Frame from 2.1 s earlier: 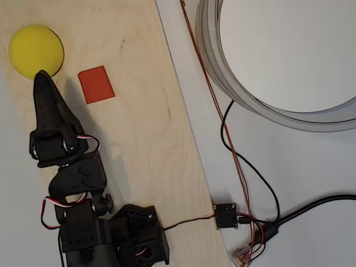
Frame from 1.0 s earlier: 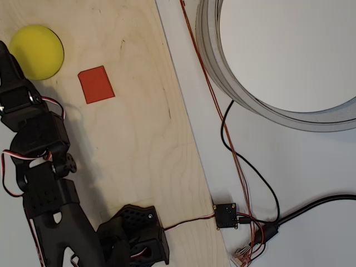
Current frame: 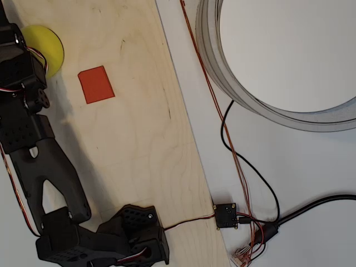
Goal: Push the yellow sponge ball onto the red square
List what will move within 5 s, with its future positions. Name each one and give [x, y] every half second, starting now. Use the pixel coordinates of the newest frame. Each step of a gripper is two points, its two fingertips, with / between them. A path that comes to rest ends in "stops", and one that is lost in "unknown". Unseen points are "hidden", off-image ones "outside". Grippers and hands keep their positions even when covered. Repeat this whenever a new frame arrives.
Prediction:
yellow sponge ball: [36, 52] [36, 52] [36, 52] [37, 55] [38, 67] [41, 79] [45, 89] [48, 97] [49, 99] stops
gripper: outside [10, 8]/outside [30, 9]/outside [33, 15]/outside [33, 35]/[31, 18] [36, 47]/[33, 31] [40, 58]/[37, 42] [42, 66]/[40, 52] [40, 66]/[37, 51] [22, 52]/[14, 37] outside

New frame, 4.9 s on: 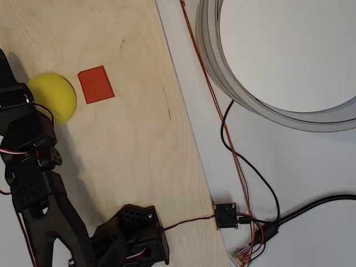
yellow sponge ball: [50, 99] [50, 99] [50, 99] [55, 96] [57, 95] [62, 91] [60, 88] [59, 89] [58, 90] [60, 87] [62, 84]
gripper: outside [9, 93]/[8, 77] [17, 103]/[16, 87] [26, 97]/[26, 82] [36, 93]/[36, 78] [49, 84]/[50, 69] [59, 77]/[61, 64] [47, 86]/[48, 72] [26, 100]/[26, 85] [32, 96]/[31, 82] [37, 89]/[37, 75]

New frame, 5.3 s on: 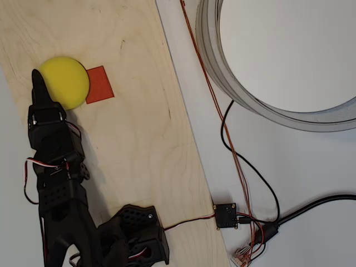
yellow sponge ball: [63, 83] [74, 81] [87, 78] stops
gripper: [40, 84]/[41, 71] [50, 79]/[50, 66] [66, 73]/[67, 60] [60, 77]/[62, 64] [54, 80]/[56, 68] [58, 74]/[54, 69] [45, 68]/[38, 70] [30, 69]/[18, 74] [32, 60]/[20, 59] [41, 60]/[39, 61] [33, 72]/[5, 78]

